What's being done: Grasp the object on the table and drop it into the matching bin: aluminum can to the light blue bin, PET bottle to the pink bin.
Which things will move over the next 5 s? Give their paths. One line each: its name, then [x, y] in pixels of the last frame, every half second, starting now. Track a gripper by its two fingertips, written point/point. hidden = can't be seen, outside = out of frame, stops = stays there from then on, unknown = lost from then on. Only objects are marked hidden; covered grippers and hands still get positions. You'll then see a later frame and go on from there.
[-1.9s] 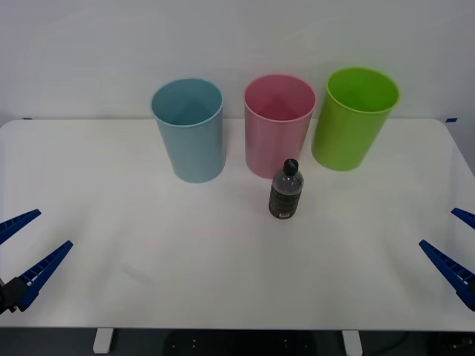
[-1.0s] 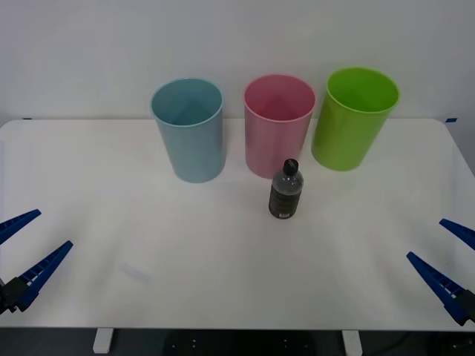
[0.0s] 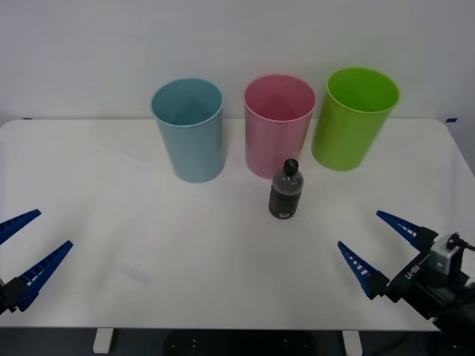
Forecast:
PET bottle with black cap: [286, 191] [286, 191] [286, 191] [286, 191] [286, 191] [286, 191] [286, 191] [285, 192] [302, 188] [318, 182] [330, 151]
robot's right gripper: [344, 243]/[379, 215] [322, 237]/[357, 211] [302, 224]/[336, 201] [288, 216]/[320, 193] [273, 207]/[303, 186] [262, 202]/[292, 180] [265, 199]/[288, 182] [273, 191]/[279, 186] [284, 185]/[290, 181] [305, 181]/[311, 177] [313, 153]/[319, 149]

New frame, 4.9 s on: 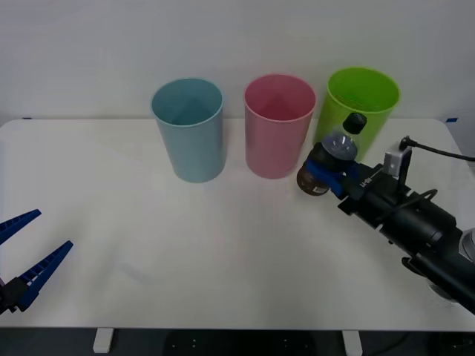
PET bottle with black cap: [329, 157] [338, 113] [335, 62] [314, 49] [295, 49] [286, 49] [284, 56] [279, 83] [275, 111] [270, 134] [271, 134]
robot's right gripper: [312, 158]/[319, 154] [317, 114]/[324, 111] [312, 66]/[319, 62] [296, 49]/[303, 46] [278, 51]/[285, 48] [271, 52]/[278, 49] [263, 55]/[286, 45] [263, 60]/[297, 46] [283, 85]/[318, 65] [316, 118]/[350, 91] [352, 161]/[380, 127]

